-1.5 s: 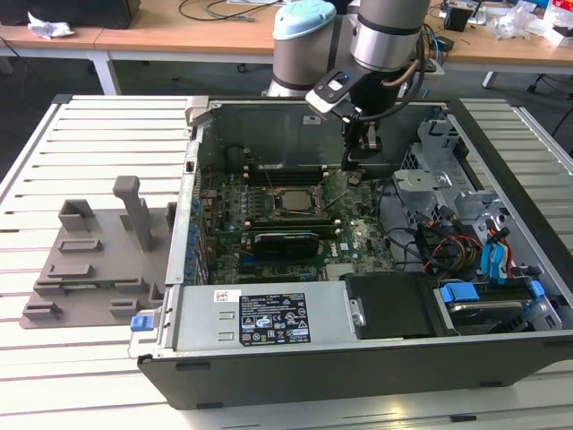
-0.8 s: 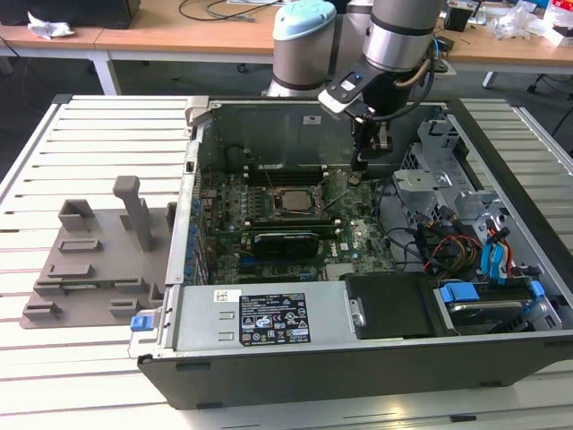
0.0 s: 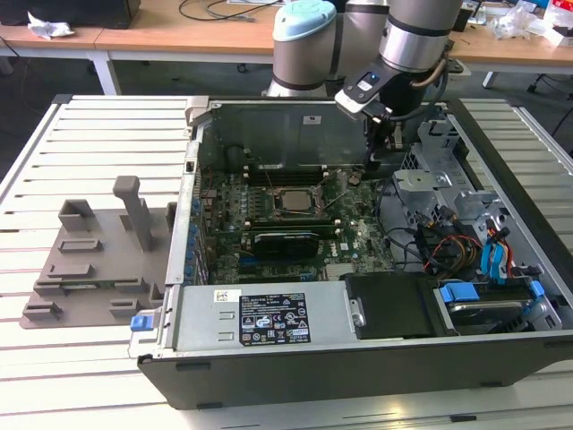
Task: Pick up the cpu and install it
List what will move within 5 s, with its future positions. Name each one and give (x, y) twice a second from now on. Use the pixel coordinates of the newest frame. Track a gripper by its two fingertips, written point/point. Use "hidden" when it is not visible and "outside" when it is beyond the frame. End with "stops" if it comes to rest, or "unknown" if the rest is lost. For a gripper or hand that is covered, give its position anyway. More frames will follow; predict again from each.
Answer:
gripper: (370, 170)/(370, 170) (371, 173)/(371, 172) (369, 176)/(369, 176) (368, 179)/(368, 179) (368, 181)/(367, 181) (360, 183)/(360, 183) (357, 184)/(357, 183) (355, 184)/(355, 183) (349, 184)/(349, 184) (345, 184)/(345, 184) (340, 184)/(340, 184)

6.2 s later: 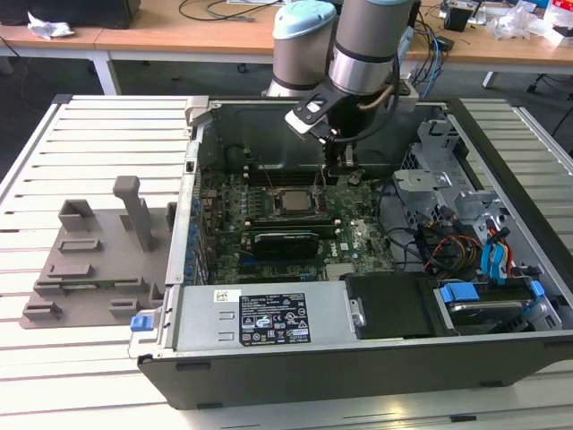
metal CPU socket load plate: (318, 186) (313, 188) (308, 189) (300, 195) (298, 199) stops
gripper: (329, 184)/(329, 184) (317, 185)/(317, 185) (312, 186)/(312, 186) (301, 190)/(301, 190) (287, 198)/(287, 198) (285, 200)/(285, 200) (285, 202)/(285, 202) (290, 202)/(290, 202) (293, 201)/(293, 201) stops

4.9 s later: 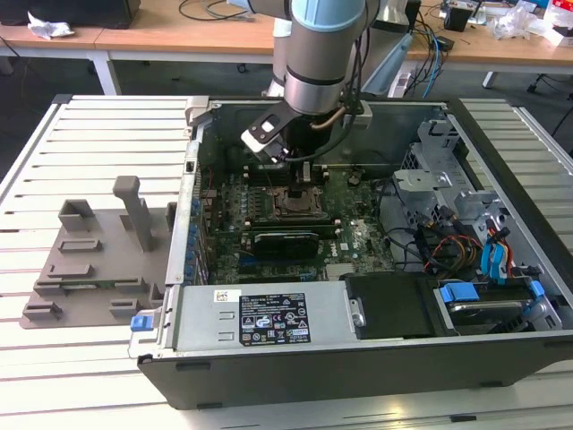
gripper: (294, 197)/(294, 197) (295, 194)/(295, 193) (295, 186)/(295, 186) (296, 179)/(296, 179) stops

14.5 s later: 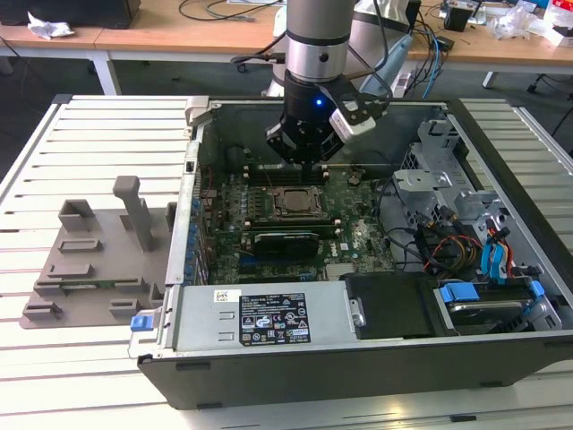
gripper: (305, 181)/(304, 181) (305, 181)/(305, 181) (305, 181)/(305, 181) (306, 181)/(305, 181) (305, 180)/(305, 180) (305, 181)/(305, 181) (304, 181)/(304, 181) (304, 182)/(304, 182) (304, 181)/(304, 181) (305, 176)/(304, 176) (288, 176)/(287, 176)

